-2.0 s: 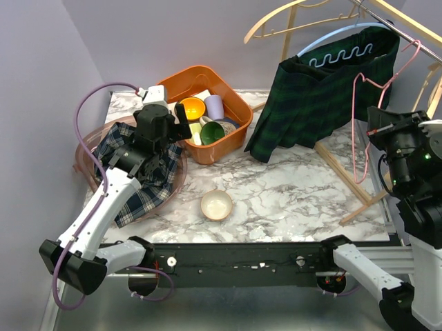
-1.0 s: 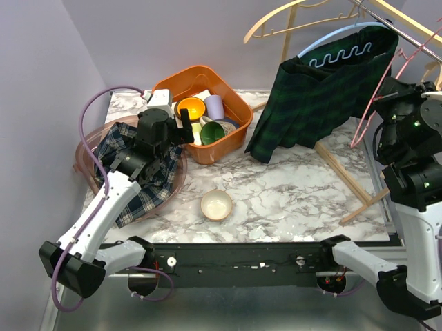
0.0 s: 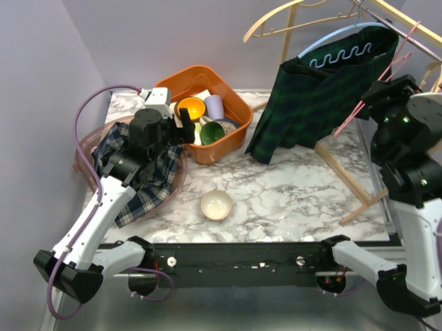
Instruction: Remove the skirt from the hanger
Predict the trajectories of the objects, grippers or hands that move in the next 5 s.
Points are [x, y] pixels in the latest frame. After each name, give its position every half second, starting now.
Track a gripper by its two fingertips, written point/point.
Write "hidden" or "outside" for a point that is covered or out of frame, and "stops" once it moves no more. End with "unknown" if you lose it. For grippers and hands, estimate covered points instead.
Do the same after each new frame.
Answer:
light blue plastic hanger: [343, 41] [343, 41] [343, 41] [343, 41] [346, 40] [351, 37] [353, 35] [353, 35] [351, 40] [342, 50] [324, 74]
dark green plaid skirt: [322, 96] [322, 96] [322, 96] [322, 96] [324, 96] [328, 95] [332, 96] [329, 98] [323, 101] [319, 111] [305, 130]
robot's left gripper: [168, 124]/[195, 124] [174, 128]/[199, 132] [178, 134]/[202, 139] [180, 133]/[204, 139] [181, 134]/[204, 140] [180, 134]/[204, 140] [180, 134]/[204, 139] [180, 134]/[204, 139] [181, 134]/[204, 140] [188, 125]/[210, 134] [203, 116]/[223, 130]
robot's right gripper: [380, 80]/[396, 98] [367, 78]/[381, 84] [307, 41]/[320, 52] [313, 37]/[326, 55] [309, 38]/[316, 50] [314, 44]/[314, 44] [320, 41]/[320, 41] [320, 39]/[320, 39] [322, 48]/[322, 48] [319, 61]/[319, 61] [305, 83]/[305, 83]

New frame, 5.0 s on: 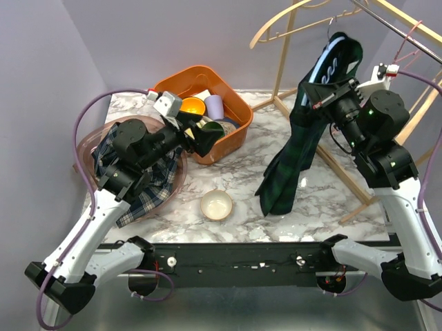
light blue plastic hanger: [325, 72] [321, 82] [336, 80] [337, 80] [336, 86] [342, 92] [328, 98] [360, 102] [387, 97] [387, 92] [371, 95]
dark green plaid skirt: [306, 128] [297, 142] [302, 142] [301, 145] [291, 136] [281, 108] [244, 107] [212, 102] [180, 95] [114, 112] [114, 135]
robot's left gripper: [203, 116]/[223, 130] [259, 129]/[282, 156] [278, 134]/[302, 160] [292, 142]/[307, 160] [265, 155]/[265, 156] [246, 138]/[247, 138] [227, 72]/[227, 72] [212, 38]/[212, 38] [161, 11]/[161, 11] [86, 25]/[86, 25] [73, 78]/[73, 78]
robot's right gripper: [305, 83]/[305, 83] [311, 90]/[311, 90] [324, 88]/[324, 88] [328, 88]/[328, 88] [328, 89]/[328, 89] [343, 93]/[343, 93] [337, 134]/[337, 134] [377, 180]/[377, 180] [374, 151]/[374, 151] [367, 145]/[367, 145] [355, 141]/[355, 141]

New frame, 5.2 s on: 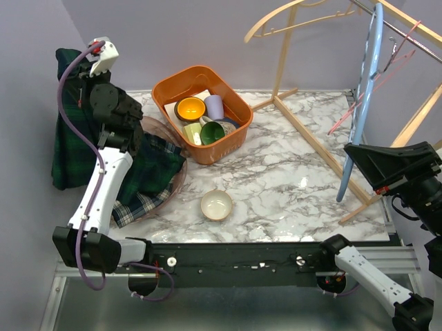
light blue plastic hanger: [364, 97] [356, 102] [358, 103] [354, 106] [350, 107] [345, 107] [329, 101] [324, 83] [333, 63] [336, 59] [326, 59]
dark green plaid skirt: [114, 145] [140, 153] [142, 164] [141, 165] [139, 166] [136, 168] [136, 169] [135, 168] stops
robot's left gripper: [64, 81]/[64, 81] [112, 119]/[112, 119] [105, 163]/[106, 162] [88, 167]/[101, 142] [134, 127]/[150, 113] [135, 159]/[143, 147] [131, 151]/[142, 133] [127, 132]/[147, 118] [161, 141]/[185, 140] [163, 140]/[187, 140] [164, 139]/[188, 140]
robot's right gripper: [349, 140]/[349, 140] [341, 140]/[341, 140] [342, 141]/[342, 141] [339, 141]/[339, 141] [334, 140]/[334, 140] [330, 137]/[330, 137] [316, 125]/[316, 125] [311, 101]/[311, 101] [311, 70]/[311, 70] [313, 62]/[313, 62] [307, 56]/[307, 56]

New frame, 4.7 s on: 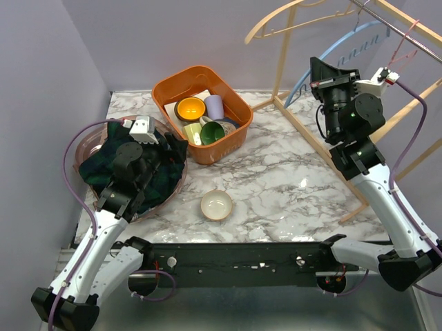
light blue plastic hanger: [336, 57] [319, 60] [323, 66] [330, 74] [332, 80] [333, 87] [333, 85] [330, 79] [317, 65] [327, 40] [340, 43]
robot's left gripper: [163, 140]/[187, 140] [171, 131]/[193, 134] [227, 72]/[248, 91] [279, 84]/[298, 109] [283, 82]/[302, 109] [291, 89]/[305, 115] [292, 94]/[307, 116] [293, 99]/[295, 101] [283, 93]/[285, 95] [294, 67]/[297, 69] [306, 68]/[309, 70]
robot's right gripper: [315, 58]/[315, 58] [302, 59]/[302, 59] [312, 62]/[312, 62] [315, 72]/[315, 72] [318, 80]/[318, 80] [318, 91]/[318, 91] [314, 88]/[314, 88] [315, 80]/[312, 93] [347, 104]/[343, 102] [386, 169]/[376, 145] [378, 170]/[370, 148]

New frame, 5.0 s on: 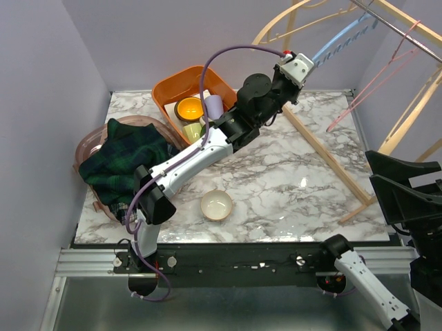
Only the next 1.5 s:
light blue plastic hanger: [340, 43] [348, 49] stops
robot's left gripper: [306, 68]/[309, 70] [305, 75]/[314, 82] [246, 84]/[273, 104] [196, 123]/[222, 144]
robot's right gripper: [378, 170]/[370, 148] [377, 169]/[371, 150] [346, 154]/[360, 144] [311, 164]/[328, 151]

